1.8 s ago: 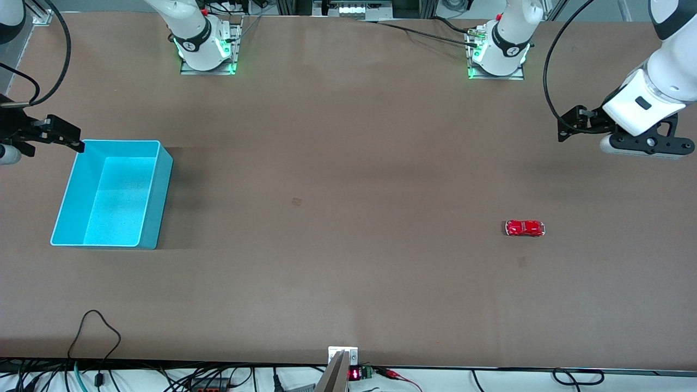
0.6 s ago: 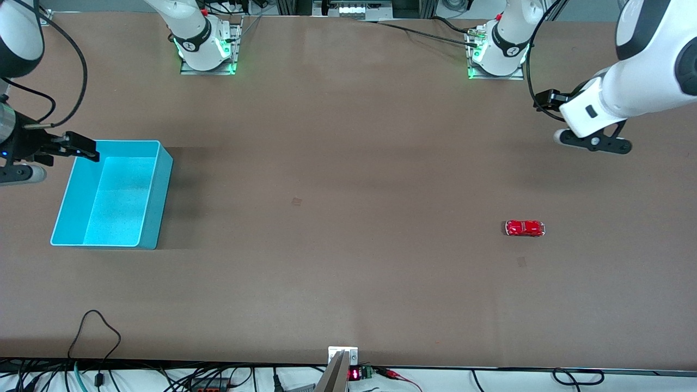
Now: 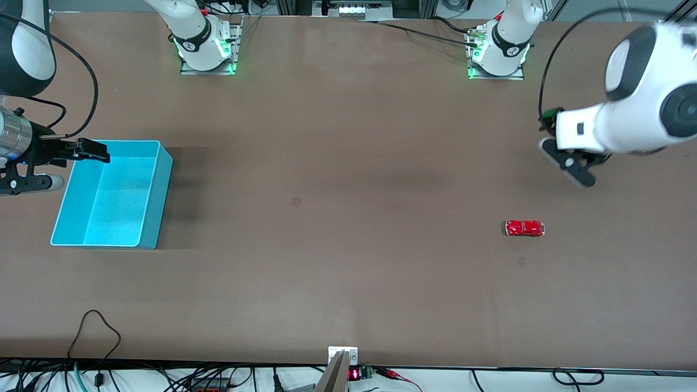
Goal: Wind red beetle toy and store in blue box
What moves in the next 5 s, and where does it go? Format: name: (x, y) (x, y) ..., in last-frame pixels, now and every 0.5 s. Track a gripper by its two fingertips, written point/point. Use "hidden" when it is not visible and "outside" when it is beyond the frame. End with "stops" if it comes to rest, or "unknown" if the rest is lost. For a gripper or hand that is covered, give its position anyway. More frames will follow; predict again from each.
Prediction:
red beetle toy car: (525, 228) (525, 228) (525, 228) (526, 228) (526, 229) (540, 228) (567, 226) (572, 224) (526, 222) (425, 215) (325, 208)
robot's left gripper: (543, 129)/(571, 154) (540, 191)/(552, 221) (533, 215)/(541, 244) (527, 217)/(532, 242) (522, 223)/(524, 235) (533, 222)/(535, 235) (572, 219)/(574, 231) (575, 215)/(577, 231) (595, 201)/(597, 232) (600, 175)/(608, 209) (601, 147)/(616, 181)
robot's right gripper: (67, 163)/(107, 159) (68, 160)/(108, 156) (69, 158)/(108, 154) (76, 162)/(114, 158) (64, 164)/(104, 161) (62, 164)/(102, 161) (59, 166)/(100, 164) (75, 178)/(115, 174) (84, 178)/(124, 172) (100, 177)/(138, 169) (123, 182)/(159, 174)

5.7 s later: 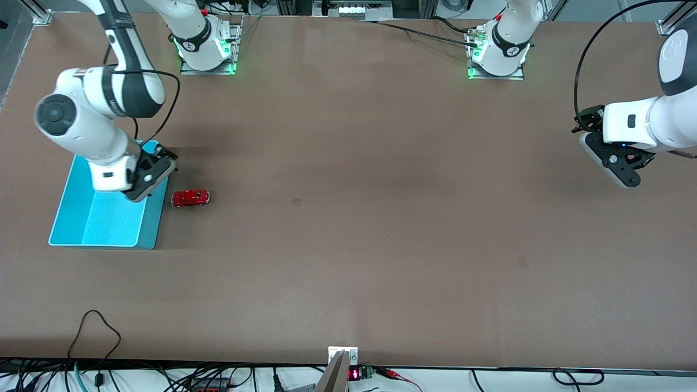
red beetle toy car: (191, 198) (191, 198) (191, 198) (190, 198) (188, 200) (176, 196) (131, 184) (123, 178) (126, 177) stops
robot's left gripper: (576, 130)/(603, 159) (566, 131)/(600, 154) (568, 148)/(609, 157) (584, 143)/(628, 148) (582, 141)/(626, 146) (582, 140)/(626, 145) (578, 139)/(621, 145) stops
robot's right gripper: (149, 193)/(173, 170) (189, 194)/(199, 168) (188, 202)/(195, 177) (193, 207)/(199, 184) (189, 207)/(193, 194) (173, 203)/(184, 191) (122, 186)/(138, 181) (105, 180)/(120, 179) (118, 181)/(133, 182) (106, 183)/(129, 184) (72, 177)/(106, 179)

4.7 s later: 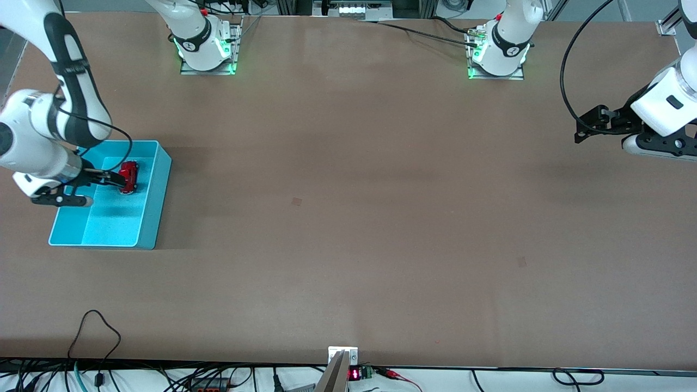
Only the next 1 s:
robot's right gripper: (92, 183)/(122, 185) (54, 165)/(93, 165) (34, 132)/(79, 129)

